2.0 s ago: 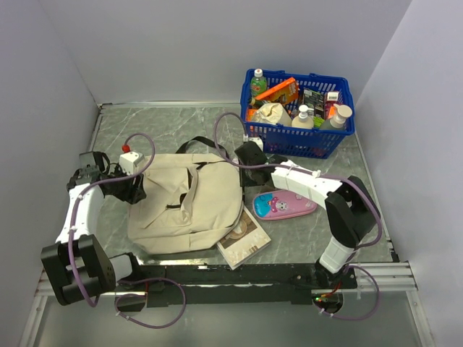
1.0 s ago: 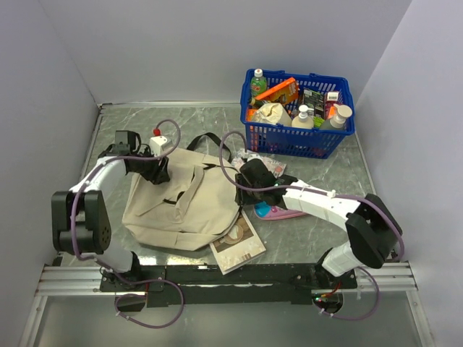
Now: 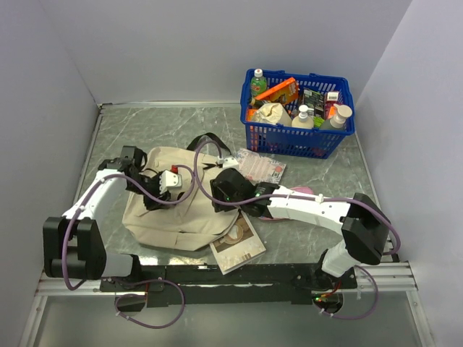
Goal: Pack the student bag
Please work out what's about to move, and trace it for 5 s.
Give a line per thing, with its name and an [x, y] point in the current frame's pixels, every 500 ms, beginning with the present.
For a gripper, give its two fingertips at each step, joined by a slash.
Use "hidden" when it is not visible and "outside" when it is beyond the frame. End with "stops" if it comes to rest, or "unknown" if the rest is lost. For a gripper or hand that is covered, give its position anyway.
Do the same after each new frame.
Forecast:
robot's left gripper: [169, 194]/[170, 208] [170, 196]/[170, 196] [169, 193]/[169, 203] [169, 193]/[168, 203] [172, 199]/[171, 209] [171, 199]/[171, 201] [175, 195]/[175, 195] [173, 191]/[173, 197] [169, 188]/[168, 200] [173, 192]/[171, 202] [174, 198]/[173, 201]
robot's right gripper: [213, 203]/[224, 200] [214, 204]/[223, 201] [216, 205]/[224, 203] [218, 206]/[225, 204] [217, 206]/[224, 204] [219, 209]/[225, 207] [219, 210]/[227, 208] [184, 217]/[195, 209] [187, 219]/[198, 212] [208, 209]/[218, 205] [210, 207]/[219, 204]

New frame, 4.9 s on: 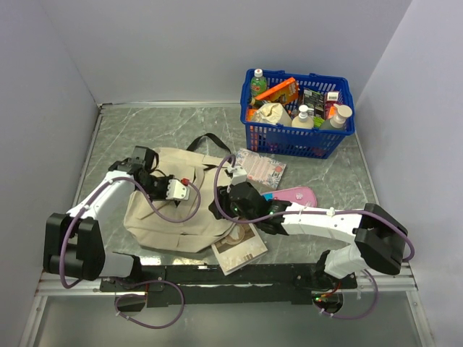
beige backpack: [183, 202] [184, 205] [185, 207] [185, 207] [185, 207] [185, 207] [185, 207] [185, 207] [185, 207] [187, 207] [191, 210]
book with coffee cup cover: [234, 239] [237, 242] [239, 244] [239, 244] [239, 244] [239, 244] [239, 244] [239, 244] [239, 244] [242, 243] [247, 241]
robot's left gripper: [174, 194]/[173, 199] [175, 202]/[173, 209] [176, 201]/[173, 213] [178, 207]/[177, 211] [179, 207]/[179, 207] [181, 200]/[181, 200] [181, 203]/[181, 203] [185, 204]/[185, 204] [185, 204]/[185, 204] [185, 204]/[185, 204] [190, 189]/[190, 189]
robot's right gripper: [209, 207]/[219, 204] [210, 207]/[218, 205] [210, 208]/[219, 206] [211, 210]/[218, 208] [208, 211]/[216, 208] [190, 225]/[202, 217] [189, 221]/[202, 214] [184, 240]/[197, 224] [173, 230]/[187, 216] [180, 226]/[180, 226] [192, 230]/[192, 230]

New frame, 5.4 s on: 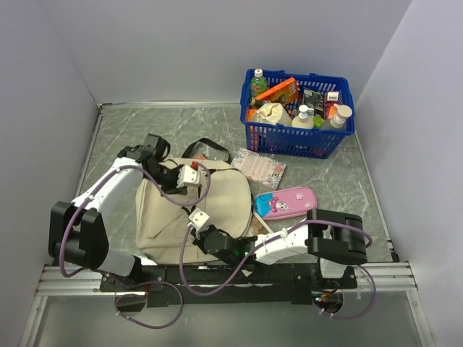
beige backpack: [192, 211] [192, 211] [192, 211] [192, 211] [192, 210] [192, 209] [192, 210] [192, 208] [181, 195] [173, 188] [171, 194]
robot's left gripper: [187, 193]/[187, 194] [186, 203]/[183, 211] [188, 209]/[187, 211] [190, 205]/[190, 205] [193, 189]/[193, 189] [192, 163]/[192, 163] [171, 146]/[185, 163] [138, 177]/[155, 190] [150, 191]/[150, 191] [150, 136]/[150, 136] [155, 150]/[170, 164]
robot's right gripper: [193, 232]/[193, 232] [193, 232]/[193, 232] [194, 232]/[194, 232] [194, 231]/[194, 231] [193, 231]/[193, 231] [195, 229]/[195, 229] [195, 210]/[203, 202] [217, 165]/[234, 155] [232, 177]/[237, 175] [216, 187]/[216, 187] [216, 212]/[225, 208]

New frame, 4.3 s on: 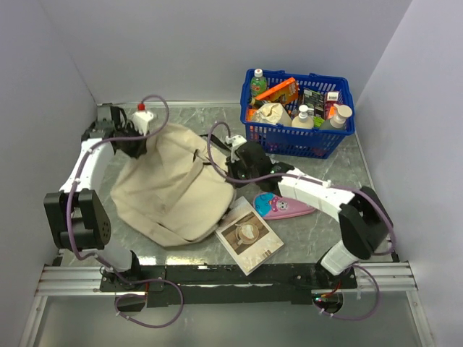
beige backpack: [174, 187] [172, 192] [170, 197] [170, 198] [170, 198] [170, 197] [169, 194] [169, 195] [168, 199] stops
robot's left gripper: [146, 151]/[146, 151] [162, 155]/[171, 162] [186, 165]/[195, 187] [202, 204]/[207, 227] [208, 214]/[211, 237] [206, 213]/[206, 213] [199, 209]/[199, 209] [201, 219]/[201, 219] [188, 235]/[187, 237] [187, 193]/[191, 217] [165, 187]/[174, 203]
robot's right gripper: [227, 180]/[227, 180] [216, 215]/[223, 211] [224, 190]/[229, 187] [223, 195]/[231, 192] [223, 197]/[224, 197] [225, 198]/[225, 198] [222, 195]/[223, 195] [226, 199]/[231, 198] [223, 191]/[228, 190] [219, 195]/[226, 189] [207, 195]/[211, 185]

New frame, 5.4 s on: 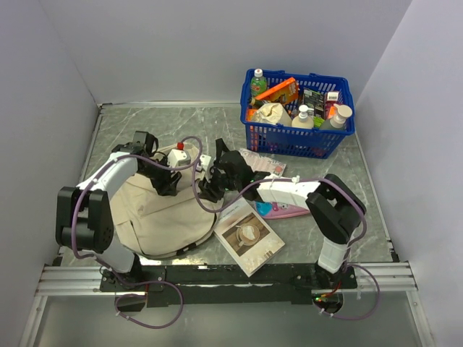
beige backpack: [167, 202] [167, 202] [167, 202] [167, 202] [167, 203] [167, 204] [167, 204] [168, 201] [167, 189] [168, 187] [171, 189]
pink cartoon pencil case: [285, 203] [285, 203] [285, 203] [285, 203] [285, 203] [285, 203] [285, 203] [285, 203] [285, 203] [288, 202] [294, 200]
robot's left gripper: [172, 183]/[177, 194] [172, 185]/[177, 194] [174, 186]/[177, 193] [176, 186]/[179, 193] [179, 185]/[182, 192] [183, 180]/[186, 188] [191, 187]/[194, 195] [198, 188]/[198, 188] [185, 165]/[185, 165] [175, 151]/[175, 151] [184, 143]/[189, 161]
robot's right gripper: [199, 197]/[202, 189] [195, 194]/[198, 186] [203, 202]/[207, 193] [202, 200]/[205, 193] [205, 196]/[205, 196] [203, 198]/[203, 198] [206, 199]/[206, 199] [208, 199]/[208, 199] [208, 191]/[208, 191] [219, 183]/[219, 183] [219, 172]/[219, 172]

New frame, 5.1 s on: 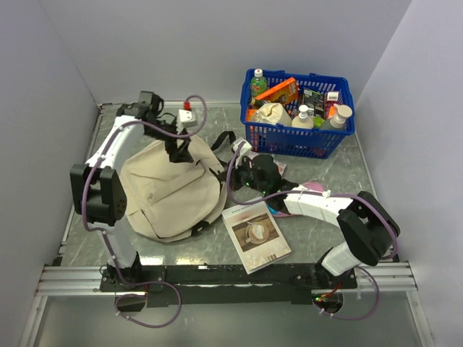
beige backpack: [172, 189] [172, 189] [172, 189] [172, 189] [172, 189] [176, 187] [172, 198] [168, 209] stops
robot's left gripper: [190, 141]/[193, 160] [205, 143]/[199, 162] [221, 161]/[210, 180] [217, 173]/[216, 176] [217, 170]/[217, 170] [205, 151]/[205, 151] [179, 149]/[179, 149] [163, 142]/[169, 146] [207, 163]/[201, 181] [211, 175]/[207, 183] [208, 180]/[208, 180]
robot's right gripper: [219, 174]/[219, 174] [217, 174]/[217, 174] [215, 175]/[215, 175] [215, 174]/[215, 174] [217, 179]/[217, 179] [220, 191]/[220, 191] [219, 189]/[219, 189] [215, 199]/[215, 199] stops

